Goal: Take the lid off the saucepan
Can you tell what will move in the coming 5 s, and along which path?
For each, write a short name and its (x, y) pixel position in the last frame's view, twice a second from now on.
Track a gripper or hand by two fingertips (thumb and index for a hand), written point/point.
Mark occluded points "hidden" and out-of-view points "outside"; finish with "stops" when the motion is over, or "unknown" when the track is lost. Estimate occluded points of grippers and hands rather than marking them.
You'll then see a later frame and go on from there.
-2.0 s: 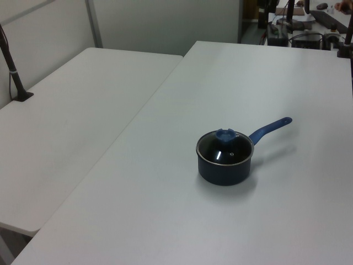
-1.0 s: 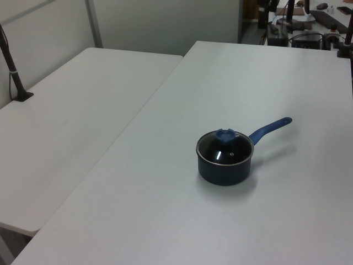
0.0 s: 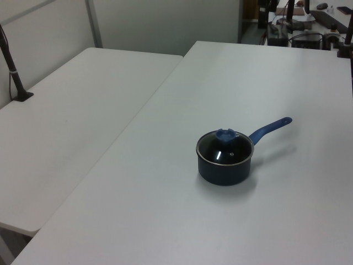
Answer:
human hand: outside outside (327, 4)/(321, 3) (326, 6)/(320, 4) (332, 5)/(326, 2) (332, 5)/(326, 3) (333, 5)/(328, 4) stops
gripper: (273, 13)/(263, 19) (269, 15)/(260, 20) (270, 13)/(260, 17) (270, 13)/(260, 16) (273, 11)/(263, 14) (274, 11)/(264, 14) (274, 11)/(264, 14) (274, 11)/(264, 14) (279, 15)/(271, 18) (273, 29)/(268, 35) (252, 45)/(246, 52)

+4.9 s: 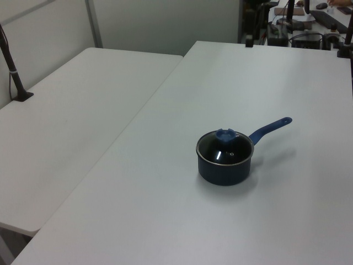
glass lid with blue knob: (225, 147) (225, 147) (225, 147) (225, 147) (225, 147) (225, 147) (225, 146) (225, 145) (225, 140) (226, 124) (229, 105)
gripper: (255, 42)/(249, 49) (232, 81)/(226, 92) (225, 103)/(223, 119) (223, 119)/(225, 136) (223, 125)/(226, 142) (223, 130)/(226, 146) (224, 134)/(226, 147) (223, 134)/(226, 146) (224, 130)/(226, 141) (225, 111)/(227, 122) (229, 94)/(229, 103)

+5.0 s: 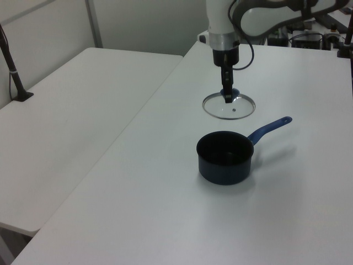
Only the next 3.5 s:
glass lid with blue knob: (229, 105) (229, 103) (226, 115) (228, 117) stops
gripper: (229, 94)/(229, 103) (230, 93)/(229, 101) (227, 106)/(226, 114) (229, 108)/(227, 117) (229, 109)/(227, 118) (228, 100)/(224, 112) (239, 69)/(231, 80) (261, 44)/(251, 53)

